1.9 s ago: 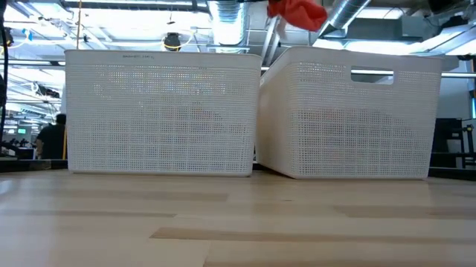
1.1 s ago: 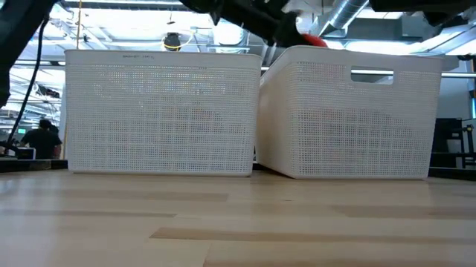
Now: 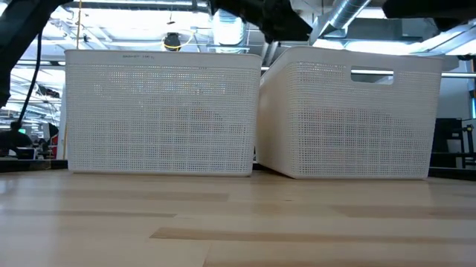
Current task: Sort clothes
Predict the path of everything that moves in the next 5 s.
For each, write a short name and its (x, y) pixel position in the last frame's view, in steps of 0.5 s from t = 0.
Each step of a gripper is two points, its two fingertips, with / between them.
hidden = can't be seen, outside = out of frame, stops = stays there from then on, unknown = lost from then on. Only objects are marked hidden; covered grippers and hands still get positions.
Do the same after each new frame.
blue sock: hidden hidden hidden hidden hidden (470, 189) (432, 138) (369, 58) (315, 9) hidden hidden
pale pink underwear: hidden hidden hidden hidden hidden hidden (422, 156) (428, 181) (430, 187) stops
left gripper: (308, 40)/(313, 30) (306, 11)/(311, 6) outside outside outside (227, 122)/(264, 128) (272, 89)/(284, 86) (266, 22)/(272, 16) outside outside outside
right gripper: (386, 17)/(383, 7) (429, 51)/(445, 16) outside outside outside (475, 174)/(475, 169) (395, 90)/(392, 81) outside outside outside outside

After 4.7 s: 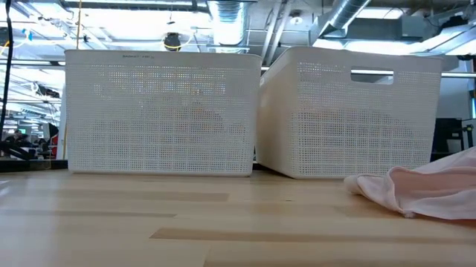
blue sock: hidden hidden hidden hidden (289, 4) (304, 23) (300, 47) hidden hidden hidden hidden
left gripper: outside outside outside outside outside (305, 21)/(309, 17) (300, 56)/(305, 53) (292, 71)/(302, 67) (293, 45)/(300, 38) outside outside

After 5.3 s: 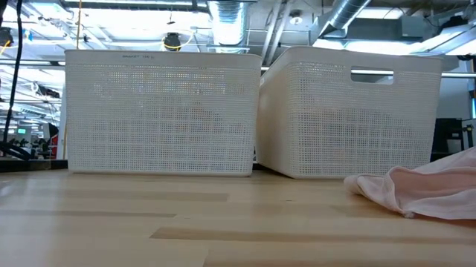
pale pink underwear: (430, 187) (428, 187) (426, 187) (418, 187) (414, 140) (403, 98) (390, 96) (394, 85) (253, 46) (240, 26) (224, 27)
left gripper: outside outside (284, 28)/(290, 17) (281, 32)/(287, 21) (277, 19)/(283, 10) (277, 10)/(283, 1) (364, 7)/(338, 18) (344, 0)/(335, 0) outside outside outside

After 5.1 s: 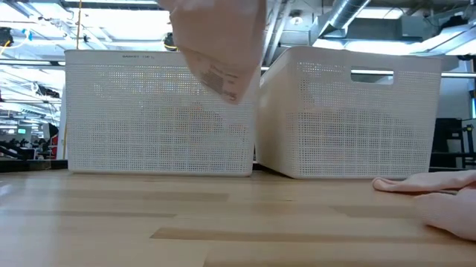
pale pink underwear: (219, 28) (187, 31) (225, 26) (281, 36) (290, 26) (326, 36) (336, 67) hidden hidden hidden hidden
left gripper: outside outside outside outside outside outside (183, 31)/(187, 24) (185, 26)/(190, 19) (188, 21)/(193, 14) (190, 16)/(195, 10) (193, 12)/(198, 6)
right gripper: outside outside outside outside outside outside (327, 47)/(324, 42) (330, 67)/(326, 62) (333, 88)/(327, 83) (338, 100)/(329, 96) (347, 85)/(329, 82)

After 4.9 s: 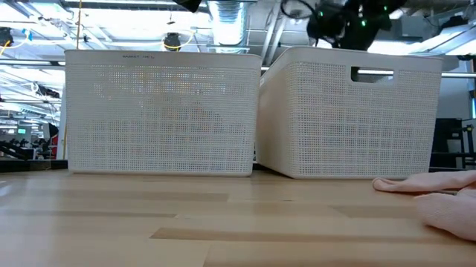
pink sock: (448, 202) (448, 202) (448, 202) (448, 202) (448, 202) (448, 202) (448, 201) (449, 200) (398, 159) (301, 93) (272, 87)
left gripper: (193, 13)/(198, 7) (193, 9)/(198, 3) outside (312, 9)/(306, 1) (394, 88)/(397, 77) (443, 177)/(440, 146) (471, 245)/(464, 201) (475, 240)/(475, 221) (326, 122)/(332, 105) outside outside
right gripper: (351, 86)/(331, 83) (333, 80)/(321, 79) outside outside outside outside outside outside outside (369, 9)/(375, 3) (292, 13)/(308, 17)

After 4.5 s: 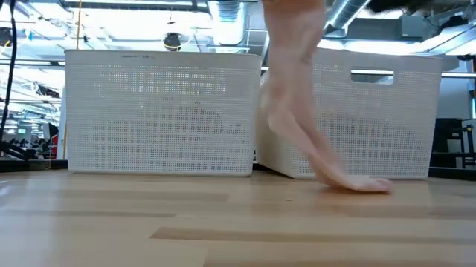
pink sock: (301, 93) (272, 87) (245, 82) (231, 80) (235, 75) (230, 35) (246, 8) (273, 3) (303, 20) (331, 52) hidden
left gripper: outside outside outside outside outside outside (129, 12)/(147, 21) (101, 22)/(126, 31) (72, 38)/(105, 46) (62, 46)/(98, 53) (65, 43)/(100, 51)
right gripper: (369, 9)/(375, 3) (292, 13)/(308, 17) (230, 23)/(252, 34) (223, 57)/(239, 60) (217, 58)/(223, 56) outside outside outside outside (323, 39)/(321, 35) (346, 76)/(337, 73)

